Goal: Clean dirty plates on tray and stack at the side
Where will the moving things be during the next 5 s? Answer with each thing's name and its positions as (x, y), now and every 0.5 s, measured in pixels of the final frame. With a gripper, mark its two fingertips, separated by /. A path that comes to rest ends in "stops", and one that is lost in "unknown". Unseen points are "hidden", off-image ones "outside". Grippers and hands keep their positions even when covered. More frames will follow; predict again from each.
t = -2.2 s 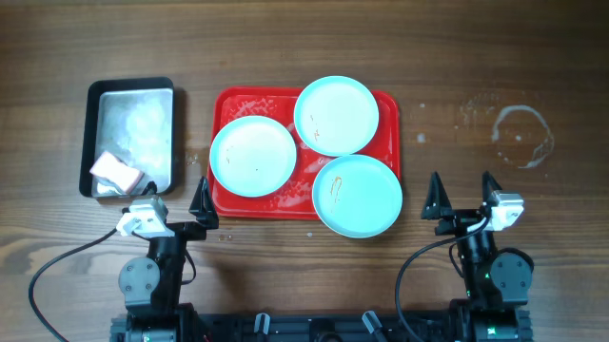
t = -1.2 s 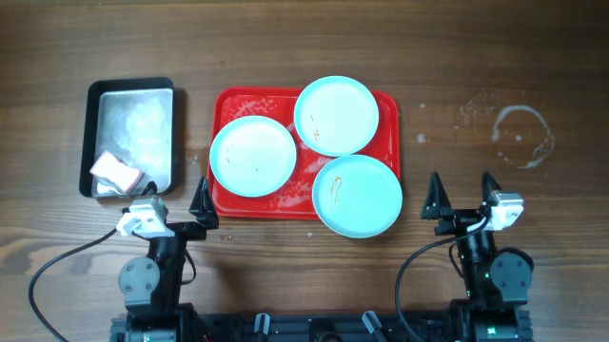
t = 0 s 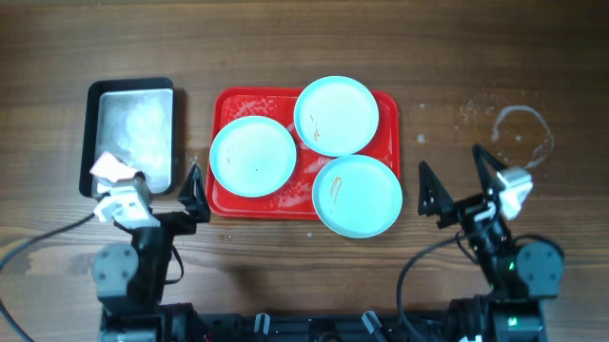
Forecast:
pink sponge: (116, 172) hidden (116, 172) (117, 173) (120, 174) (124, 173) (133, 159) (154, 145) (183, 137) (233, 147) (260, 158)
robot's left gripper: (143, 174)/(193, 169) (130, 136)/(183, 119) (93, 147)/(138, 118) (108, 186)/(129, 157) (106, 183)/(124, 153) (115, 177)/(119, 170) (122, 157)/(122, 157) (157, 133)/(157, 133) (179, 122)/(179, 122) (237, 133)/(237, 133) (267, 151)/(267, 151)
robot's right gripper: (423, 161)/(474, 144) (387, 107)/(425, 102) (296, 117)/(332, 119) (288, 127)/(325, 130) (289, 130)/(327, 133) (290, 131)/(328, 134) (296, 136)/(333, 142) (295, 156)/(321, 163) (288, 167)/(298, 170) (292, 167)/(292, 167) (292, 167)/(292, 167)

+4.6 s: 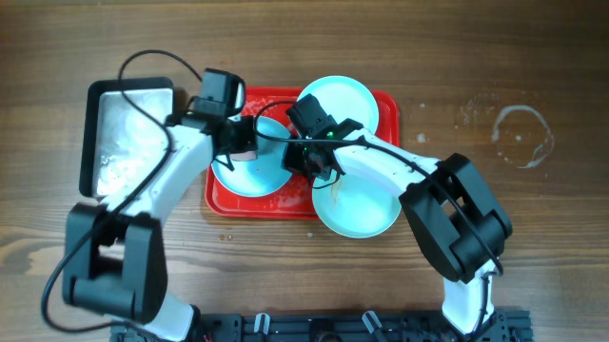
pink sponge: (244, 150) (264, 161) hidden (228, 174) (238, 152) (237, 151) (245, 171) (230, 157) (257, 158) (248, 155) (228, 149)
robot's left gripper: (245, 137)/(245, 137) (263, 154)/(263, 154) (230, 152)/(231, 152) (231, 170)/(231, 170) (234, 143)/(234, 143) (239, 148)/(239, 148) (249, 176)/(249, 176) (227, 153)/(227, 153) (266, 145)/(266, 145) (250, 147)/(250, 147) (225, 141)/(225, 141)

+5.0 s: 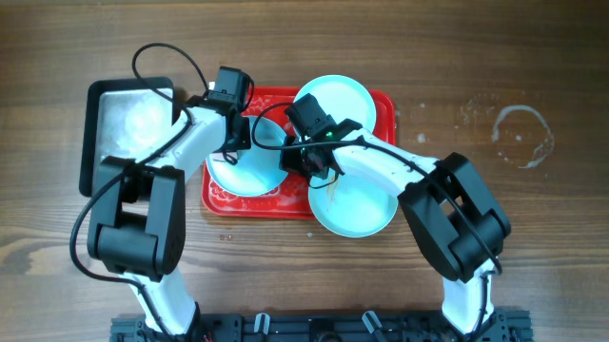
pink sponge: (228, 149) (231, 152) (231, 152) (231, 157) (239, 156) (251, 153) (264, 149) (243, 151) (246, 163) (250, 169) (250, 169)
light blue plate: (248, 156) (247, 154) (247, 154) (253, 155) (264, 152) (278, 147) (293, 143) (317, 98) (320, 77) (321, 71) (329, 82)
robot's left gripper: (225, 141)/(225, 141) (223, 141)/(223, 141) (224, 142)/(224, 142) (224, 142)/(224, 142) (252, 146)/(252, 146) (226, 142)/(226, 142) (263, 135)/(263, 135) (232, 141)/(232, 141) (255, 159)/(255, 159) (246, 159)/(246, 159) (246, 160)/(246, 160)
robot's right gripper: (288, 167)/(289, 167) (306, 136)/(307, 136) (278, 162)/(296, 167) (284, 163)/(284, 163) (318, 148)/(318, 148) (326, 150)/(326, 150) (336, 145)/(336, 145) (363, 104)/(363, 104) (363, 71)/(364, 71) (353, 76)/(353, 76) (356, 75)/(356, 75)

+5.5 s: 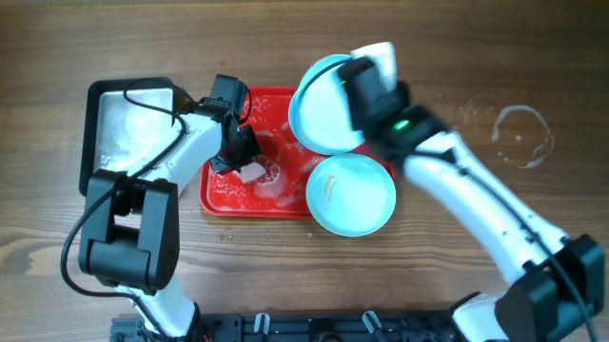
pink sponge: (250, 169) (250, 168) (250, 167) (249, 166) (246, 147) (246, 147) (246, 147) (246, 147) (246, 147) (245, 148) (241, 151)
light blue plate: (337, 92) (400, 103) (464, 114) (527, 124) stops
light blue plate: (331, 114) (331, 114) (331, 114) (331, 114) (331, 114) (327, 115) (299, 131) (287, 143) (275, 154) (267, 161) (263, 159)
light blue plate with orange streak: (351, 194) (351, 194) (351, 194) (351, 194) (351, 194) (351, 195) (354, 205) (353, 203) (351, 201) (350, 192) (349, 173)
robot's left gripper: (246, 160)/(246, 160) (246, 160)/(246, 160) (246, 159)/(246, 159) (245, 154)/(245, 154) (241, 133)/(242, 133) stops
robot's right gripper: (377, 90)/(378, 90) (544, 104)/(544, 104) (549, 151)/(557, 166) (403, 80)/(426, 90) (357, 124)/(373, 128) (366, 123)/(367, 123) (336, 126)/(336, 126) (308, 145)/(330, 147) (342, 166)/(342, 166) (339, 150)/(339, 150) (302, 117)/(318, 117)

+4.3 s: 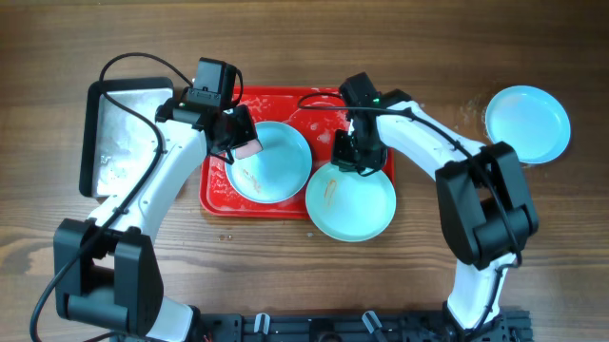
pink sponge: (246, 147) (243, 150) (241, 151) (243, 148) (244, 145) (245, 152) (245, 165) (265, 157) (274, 150) (242, 149) (244, 178)
light blue plate: (268, 161) (265, 160) (262, 157) (259, 152) (256, 147) (257, 145) (260, 144) (262, 139) (262, 136) (253, 144) (257, 161)
light blue plate with orange streak: (350, 199) (349, 180) (348, 169) stops
robot's left gripper: (241, 133)/(242, 133) (241, 135)/(241, 135) (234, 141)/(234, 141) (243, 139)/(243, 139) (226, 152)/(226, 152) (233, 132)/(233, 132) (245, 163)/(245, 162) (237, 120)/(237, 120) (282, 141)/(282, 141) (234, 147)/(234, 147) (239, 173)/(239, 173)
robot's right gripper: (342, 168)/(342, 168) (323, 108)/(336, 110) (295, 135)/(301, 134) (297, 135)/(297, 135) (292, 138)/(293, 138) (293, 138)/(293, 138) (297, 137)/(297, 137) (296, 135)/(297, 135) (301, 132)/(302, 132) (292, 138)/(292, 138) (291, 141)/(291, 140)

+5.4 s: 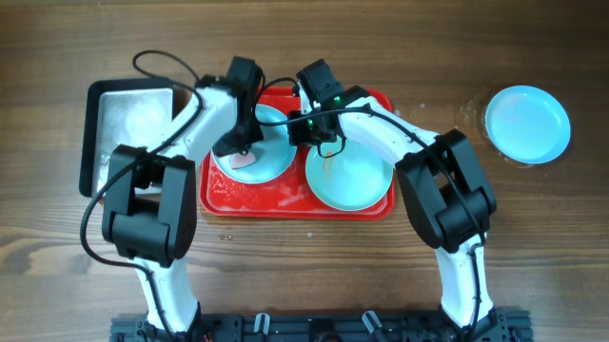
pink sponge: (242, 158) (235, 150) (243, 168) (247, 149) (260, 138) (267, 139) (235, 167) (232, 160) (236, 146) hidden (223, 145)
light blue plate: (255, 143) (255, 144) (257, 143) (260, 130) (257, 129) (252, 137) (248, 150) (251, 144) (255, 134) (265, 132) (254, 142)
robot's left gripper: (237, 147)/(237, 147) (234, 143)/(234, 143) (242, 165)/(242, 165) (244, 136)/(244, 136) (259, 130)/(259, 130) (249, 134)/(249, 134) (229, 166)/(229, 166) (218, 127)/(218, 127) (241, 147)/(241, 147) (241, 139)/(241, 139) (221, 140)/(221, 140)

